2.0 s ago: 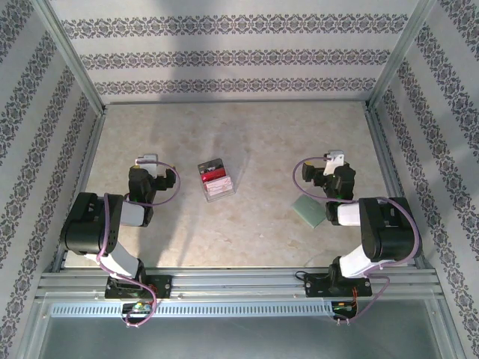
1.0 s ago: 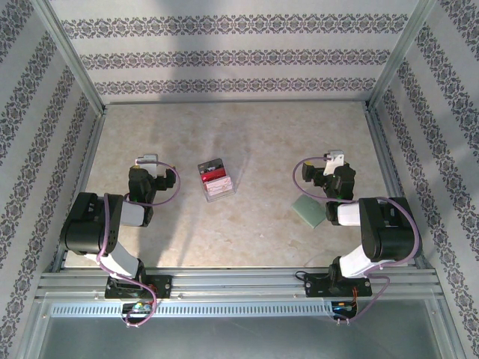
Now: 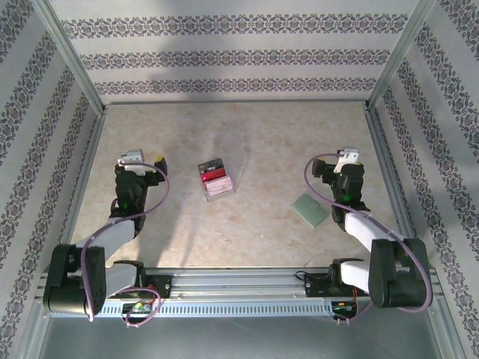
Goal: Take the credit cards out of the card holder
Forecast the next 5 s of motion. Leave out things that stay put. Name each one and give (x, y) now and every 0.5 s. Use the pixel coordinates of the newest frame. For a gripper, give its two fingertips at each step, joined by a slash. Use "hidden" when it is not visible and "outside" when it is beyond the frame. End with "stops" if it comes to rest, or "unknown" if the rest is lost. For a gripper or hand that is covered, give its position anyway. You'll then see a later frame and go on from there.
green card holder: (310, 211) (310, 211) (310, 211) (307, 211) (303, 212) (298, 213) (294, 213) (293, 203) (280, 180) (257, 161) (253, 160)
robot's left gripper: (131, 160)/(158, 157) (156, 172)/(183, 171) (220, 178)/(245, 187) (264, 190)/(282, 208) (270, 197)/(282, 211) (273, 201)/(281, 212) (271, 198)/(280, 209) (251, 175)/(272, 188) (215, 157)/(239, 153) (230, 151)/(249, 139) (241, 159)/(255, 147)
robot's right gripper: (321, 158)/(348, 161) (323, 172)/(348, 179) (308, 191)/(330, 200) (306, 198)/(324, 208) (299, 200)/(312, 209) (295, 208)/(305, 214) (297, 211)/(299, 212) (297, 200)/(299, 200) (284, 183)/(286, 183) (267, 168)/(268, 167) (262, 165)/(263, 164)

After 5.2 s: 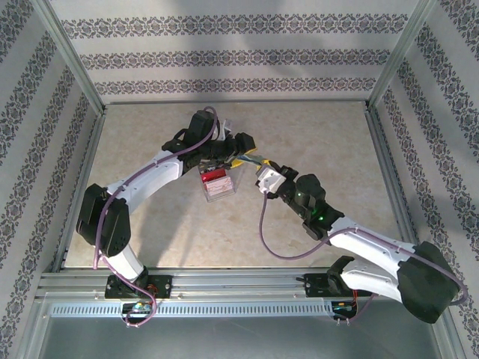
green card holder: (251, 159) (249, 156) (246, 153) (244, 149) (243, 145) (244, 145) (246, 145) (247, 146) (247, 148) (246, 149) (247, 153)
robot's left gripper: (245, 159)/(256, 148) (252, 152)/(254, 150) (243, 143)/(244, 141) (236, 142)/(238, 141) (236, 134)/(238, 133) (239, 135)/(240, 134) (237, 143)/(248, 137) (230, 140)/(241, 139) (238, 149)/(243, 149) (240, 149)/(241, 149) (233, 151)/(234, 151)
robot's right gripper: (260, 165)/(261, 164) (255, 166)/(261, 159) (273, 154)/(293, 146) (267, 145)/(276, 151) (252, 145)/(257, 154) (250, 135)/(251, 139) (252, 131)/(252, 132) (251, 131)/(251, 131) (248, 136)/(248, 136) (248, 135)/(248, 136) (264, 139)/(271, 142)

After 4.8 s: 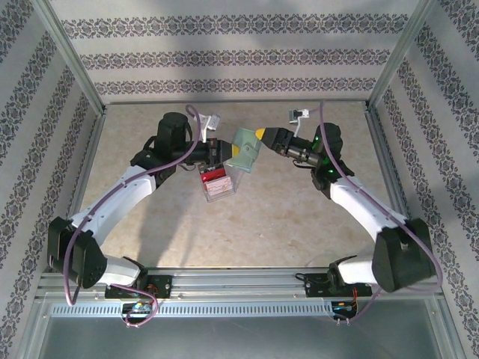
green card holder: (245, 150) (249, 157) (251, 157) (254, 156) (254, 156) (253, 156) (252, 156) (248, 153) (240, 145) (245, 146) (246, 143)
robot's left gripper: (237, 151)/(238, 151) (242, 160)/(244, 160) (245, 159)/(246, 160) (248, 159)/(249, 159) (250, 159)/(250, 160) (248, 159)/(249, 159) (245, 159)/(246, 159) (241, 156)/(242, 156) (233, 148)/(234, 148) (238, 149)/(238, 149) (239, 145)/(239, 145)
robot's right gripper: (257, 133)/(260, 135) (257, 159)/(264, 161) (254, 159)/(262, 163) (252, 157)/(261, 160) (257, 155)/(263, 158) (260, 158)/(260, 158) (273, 163)/(274, 163) (267, 159)/(279, 164) (259, 153)/(266, 154) (252, 150)/(256, 150) (256, 144)/(256, 144)

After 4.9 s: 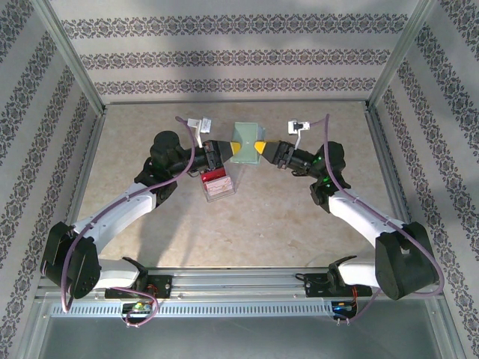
green card holder: (246, 143) (246, 143) (250, 151) (254, 155) (254, 154) (255, 152) (254, 149) (254, 147) stops
robot's left gripper: (239, 146)/(239, 146) (237, 146)/(243, 145) (237, 150)/(244, 149) (245, 155)/(249, 154) (246, 154)/(250, 153) (248, 155)/(251, 154) (245, 151)/(251, 149) (243, 150)/(253, 147) (247, 149)/(254, 148) stops
robot's right gripper: (255, 145)/(256, 144) (256, 144)/(256, 144) (260, 152)/(260, 152) (260, 155)/(260, 155) (259, 153)/(260, 154) (257, 152)/(257, 152) (256, 147)/(256, 147) (257, 144)/(258, 144) (265, 145)/(265, 145) stops

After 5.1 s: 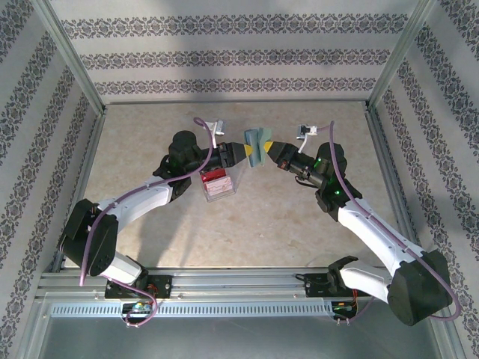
robot's right gripper: (265, 145)/(265, 145) (264, 147)/(264, 147) (257, 151)/(265, 151) (256, 152)/(265, 151) (263, 151)/(264, 151) (264, 152)/(265, 152) (264, 152)/(269, 152) (260, 157)/(278, 153) (249, 159)/(274, 152) (265, 154)/(281, 151) (270, 155)/(275, 155)

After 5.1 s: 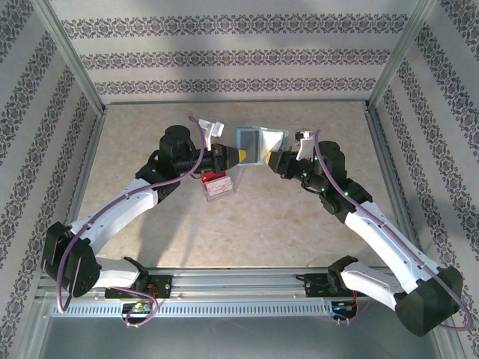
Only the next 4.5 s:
robot's left gripper: (245, 154)/(246, 154) (245, 155)/(246, 155) (246, 154)/(246, 155) (245, 155)/(246, 155) (245, 154)/(246, 154) (246, 153)/(247, 153) (247, 149)/(249, 151) (246, 145)/(249, 146) stops
robot's right gripper: (269, 154)/(274, 155) (269, 150)/(285, 150) (263, 144)/(283, 146) (267, 148)/(280, 149) (270, 152)/(277, 152) (271, 152)/(273, 151) stops

